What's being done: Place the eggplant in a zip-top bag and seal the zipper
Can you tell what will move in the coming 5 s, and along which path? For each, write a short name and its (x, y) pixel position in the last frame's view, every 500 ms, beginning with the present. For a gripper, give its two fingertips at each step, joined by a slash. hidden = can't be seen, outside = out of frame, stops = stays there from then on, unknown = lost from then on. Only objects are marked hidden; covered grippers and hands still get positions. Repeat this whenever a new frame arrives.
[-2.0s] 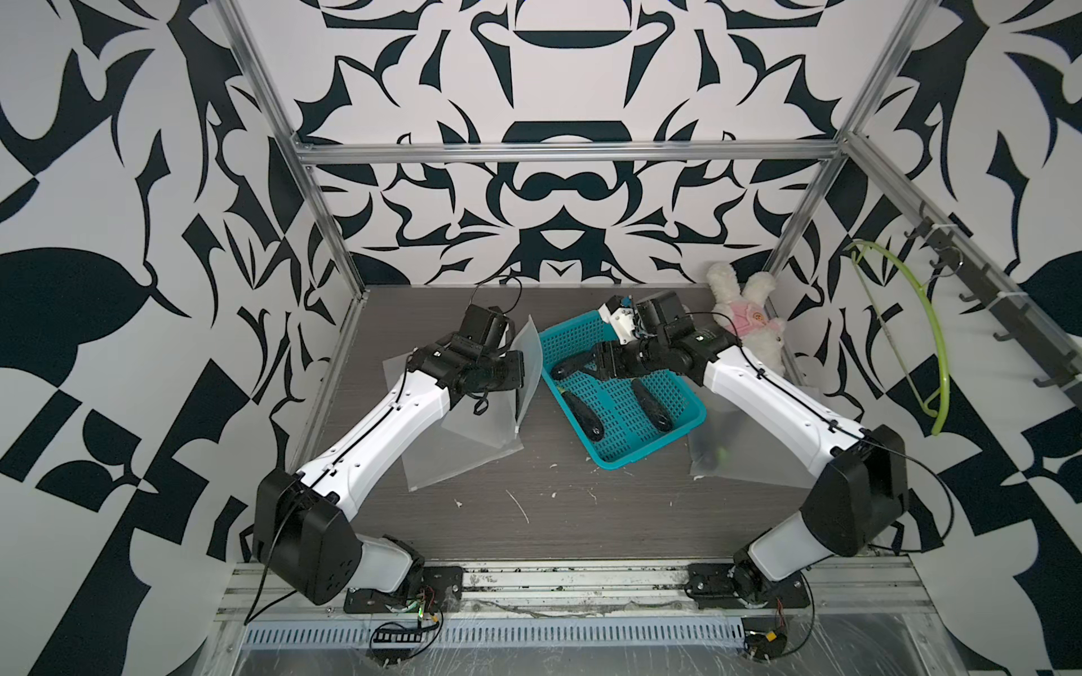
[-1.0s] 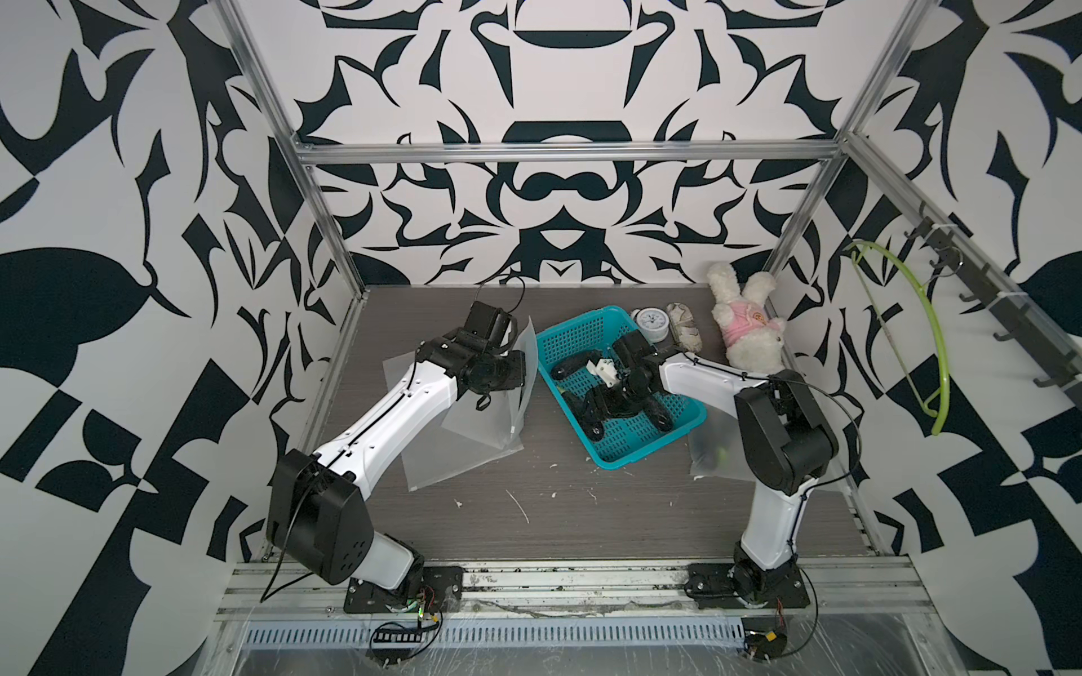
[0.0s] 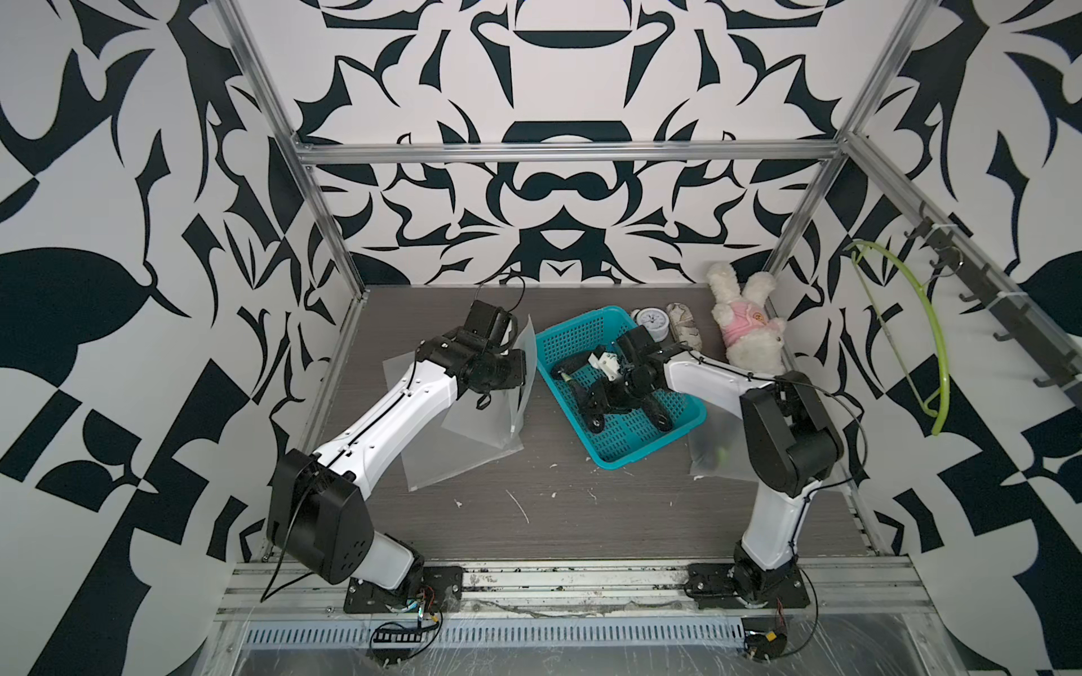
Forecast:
dark purple eggplant: (587, 406) (589, 377) (586, 352) (559, 335) (543, 315) (539, 334) (535, 345) (532, 349) (528, 364) (523, 378) (519, 384)
right gripper: (585, 402)/(595, 412) (590, 379)/(597, 389) (588, 358)/(592, 368) (561, 343)/(564, 353) (546, 328)/(548, 338) (538, 349)/(540, 359) (531, 359)/(534, 369) (530, 354)/(533, 364) (531, 358)/(537, 369) (532, 359)/(539, 370) (536, 351)/(545, 363)

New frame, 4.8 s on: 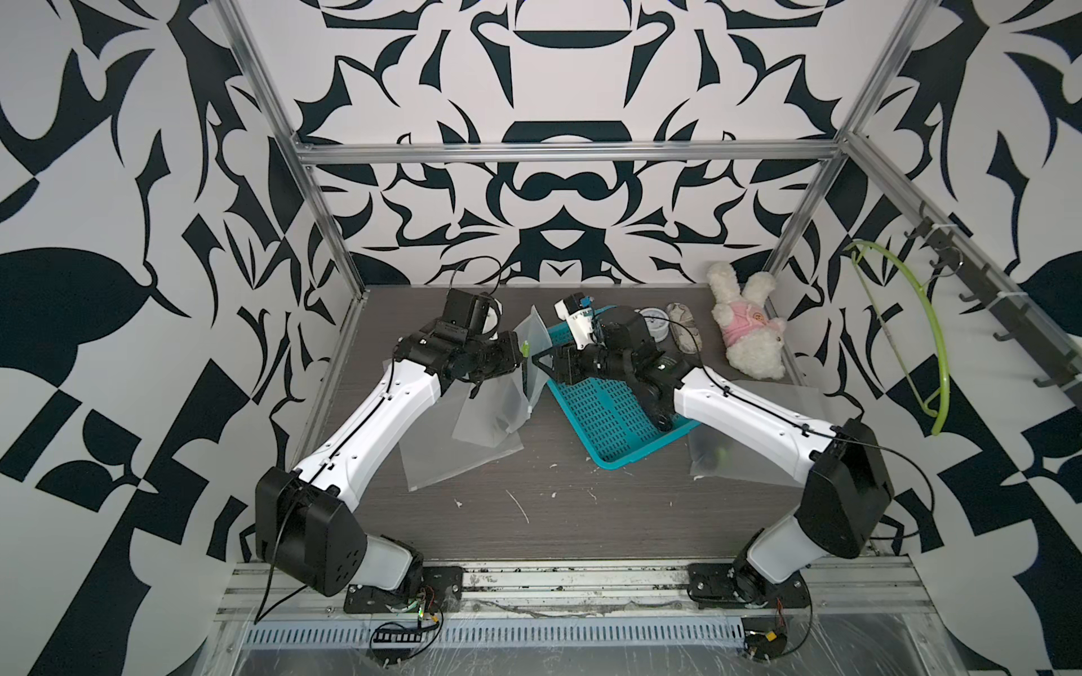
left gripper: (519, 350)/(519, 355) (526, 355)/(526, 360) (526, 357)/(526, 362) (529, 360)/(524, 374) (539, 388)/(530, 403) (560, 409)/(551, 423) (570, 412)/(564, 426) (570, 409)/(564, 421) (555, 398)/(550, 408) (540, 387)/(536, 394) (530, 383)/(527, 388)
right gripper: (531, 357)/(539, 367) (544, 341)/(553, 357) (541, 341)/(551, 352) (552, 337)/(558, 344) (561, 330)/(565, 337) (564, 329)/(568, 336) (567, 332)/(570, 338) (570, 334)/(573, 341) (569, 341)/(572, 347) (568, 348)/(570, 353) (556, 360)/(557, 371)

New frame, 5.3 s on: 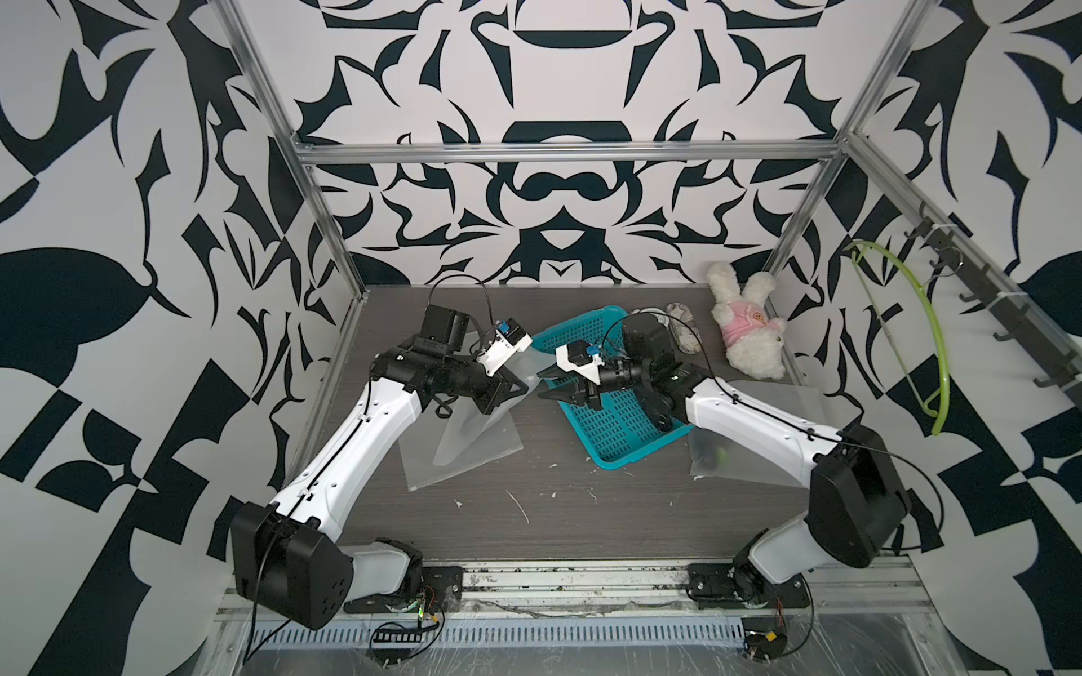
right gripper: (538, 373)/(538, 394) (526, 363)/(526, 384) (521, 357)/(521, 379) (519, 362)/(519, 378) (517, 367)/(518, 377) (515, 371)/(517, 378) (514, 373)/(516, 380) stops

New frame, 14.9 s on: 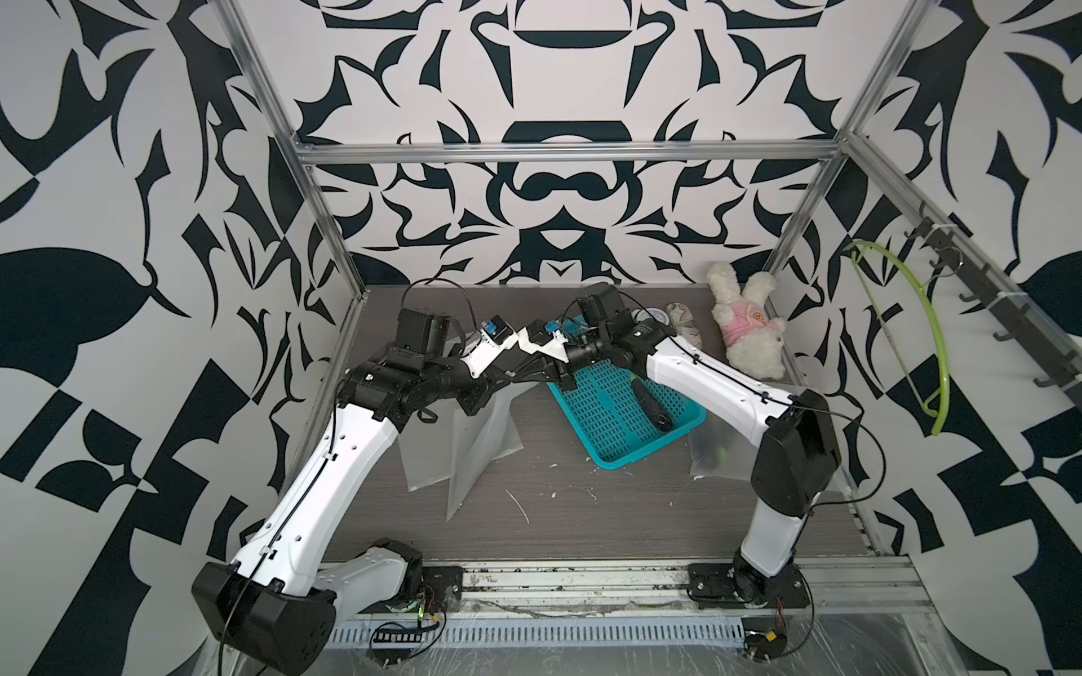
dark purple eggplant: (480, 446) (480, 446) (478, 444) (476, 441) (473, 435) (469, 432) (465, 428) (460, 422) (458, 419) (462, 400) (455, 375)
translucent zip-top bag: (480, 426) (480, 426) (479, 422) (480, 419) (472, 412) (464, 408) (458, 404) (452, 398) (453, 392) (466, 363) (455, 340)
left gripper: (511, 379)/(509, 384) (511, 375)/(509, 380) (503, 373)/(501, 378) (493, 366)/(492, 371) (482, 359)/(481, 364) (466, 353)/(466, 358) (455, 348)/(455, 353) (453, 345)/(453, 350) (456, 337)/(456, 343) (449, 305)/(449, 310) (427, 281)/(429, 286)
right gripper: (511, 377)/(512, 382) (509, 373)/(511, 379) (505, 371)/(506, 376) (517, 361)/(518, 367) (531, 357)/(533, 362) (540, 359)/(542, 364) (548, 362)/(549, 367) (557, 355)/(555, 370) (563, 348)/(559, 368) (563, 351)/(557, 369) (552, 360)/(545, 380)

